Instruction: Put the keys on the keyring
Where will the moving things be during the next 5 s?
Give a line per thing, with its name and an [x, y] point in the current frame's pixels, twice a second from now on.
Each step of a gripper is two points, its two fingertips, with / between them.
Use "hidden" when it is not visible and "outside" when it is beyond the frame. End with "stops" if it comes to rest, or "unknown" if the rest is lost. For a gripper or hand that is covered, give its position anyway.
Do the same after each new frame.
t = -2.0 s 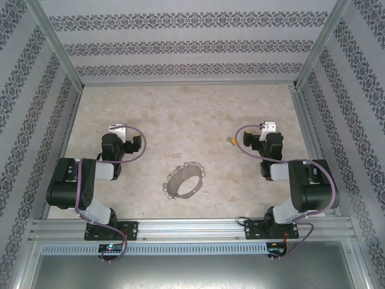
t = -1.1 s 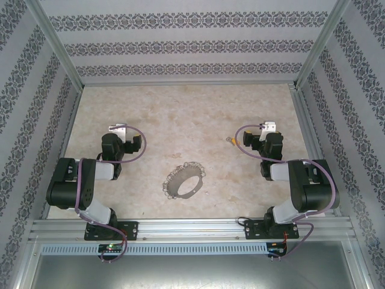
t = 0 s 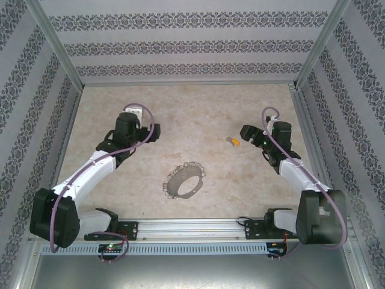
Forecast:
robot's left gripper: [135, 125]/[156, 126] [160, 141]/[179, 147] [168, 149]/[187, 156] [167, 143]/[187, 149] [163, 140]/[184, 146] [162, 138]/[183, 143] [176, 148]/[192, 156] [201, 172]/[209, 181] stops
robot's right gripper: [243, 129]/[258, 135] [228, 148]/[241, 152] [214, 169]/[222, 171] [207, 171]/[212, 172] [202, 168]/[207, 169] [193, 163]/[196, 163] [206, 159]/[215, 162] [221, 162]/[232, 167] [228, 162]/[240, 168] stops

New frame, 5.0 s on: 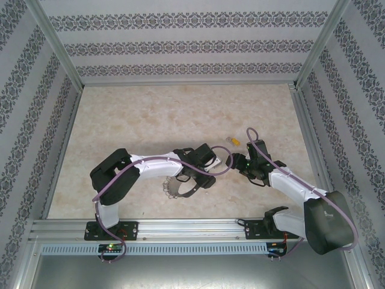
robot's left gripper: [203, 173]/[210, 182] [203, 171]/[211, 179] [209, 169]/[214, 176] [203, 172]/[208, 180] [201, 170]/[206, 176] [201, 170]/[204, 173] [203, 171]/[203, 171] [207, 170]/[207, 171] [204, 168]/[204, 168] stops
robot's right gripper: [229, 162]/[241, 168] [229, 163]/[241, 169] [229, 163]/[241, 170] [229, 163]/[241, 170] [229, 164]/[241, 170] [229, 164]/[240, 170] [228, 162]/[240, 168] [227, 162]/[239, 168] [223, 164]/[235, 169] [214, 162]/[222, 162] [214, 162]/[222, 163]

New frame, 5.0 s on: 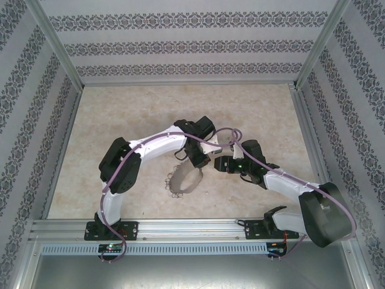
robot's left gripper: [203, 165]/[203, 165] [202, 170]/[202, 171] [198, 160]/[203, 166] [188, 146]/[196, 151] [184, 140]/[192, 144] [182, 140]/[191, 144] [182, 140]/[192, 144] [182, 141]/[192, 145] [184, 165]/[192, 168] [194, 172]/[200, 174] [195, 173]/[199, 175]
robot's right gripper: [214, 162]/[222, 163] [217, 163]/[226, 164] [218, 162]/[227, 164] [202, 172]/[209, 170] [198, 175]/[205, 173] [198, 173]/[202, 172] [196, 173]/[202, 171] [194, 171]/[201, 169] [210, 157]/[217, 157] [216, 159]/[224, 160] [217, 158]/[225, 160]

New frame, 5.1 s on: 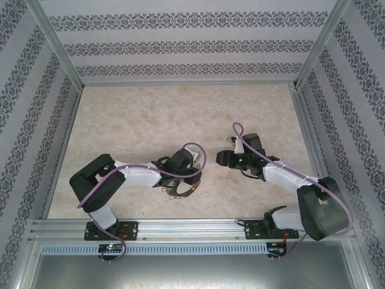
metal key holder plate with rings: [181, 179] [182, 178] [184, 175] [185, 172] [188, 170] [192, 170] [191, 170] [191, 170] [190, 170] [191, 167] [193, 161]
robot's left gripper: [195, 173]/[199, 175] [198, 171]/[202, 173] [200, 169]/[200, 169] [198, 155]/[198, 156] [200, 156]/[200, 156] [200, 157]/[200, 157] [200, 157]/[200, 157] [199, 157]/[199, 157] [199, 158]/[200, 158] [195, 145]/[199, 150] [185, 135]/[191, 140]
robot's right gripper: [217, 158]/[225, 160] [217, 158]/[225, 159] [217, 156]/[226, 158] [210, 147]/[215, 147] [205, 151]/[207, 149] [206, 155]/[208, 154] [201, 161]/[203, 159] [201, 159]/[203, 157] [201, 157]/[202, 156] [202, 150]/[202, 150] [200, 144]/[201, 144]

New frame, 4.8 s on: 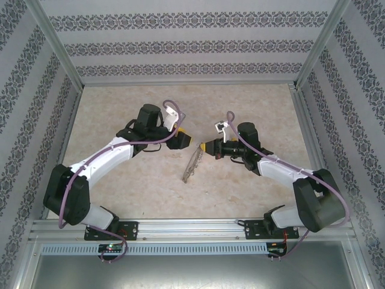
metal key holder plate with rings: [193, 164] [193, 158] [194, 157] [194, 156] [195, 154] [195, 152] [197, 154] [194, 156] [193, 155] [193, 152] [192, 151]
robot's left gripper: [185, 133]/[192, 139] [189, 142]/[193, 144] [193, 137]/[196, 139] [194, 137]/[196, 139] [196, 139]/[196, 139] [194, 140]/[194, 140] [194, 142]/[194, 142] [193, 143]/[193, 143] [190, 135]/[194, 140] [185, 136]/[189, 138] [190, 133]/[193, 135]
robot's right gripper: [201, 146]/[202, 146] [199, 141]/[199, 141] [199, 139]/[199, 139] [198, 139]/[198, 139] [199, 138]/[200, 138] [202, 138]/[204, 137] [196, 142]/[198, 141] [195, 142]/[195, 142] [195, 140]/[195, 140] [196, 137]/[196, 137] [196, 137]/[196, 137]

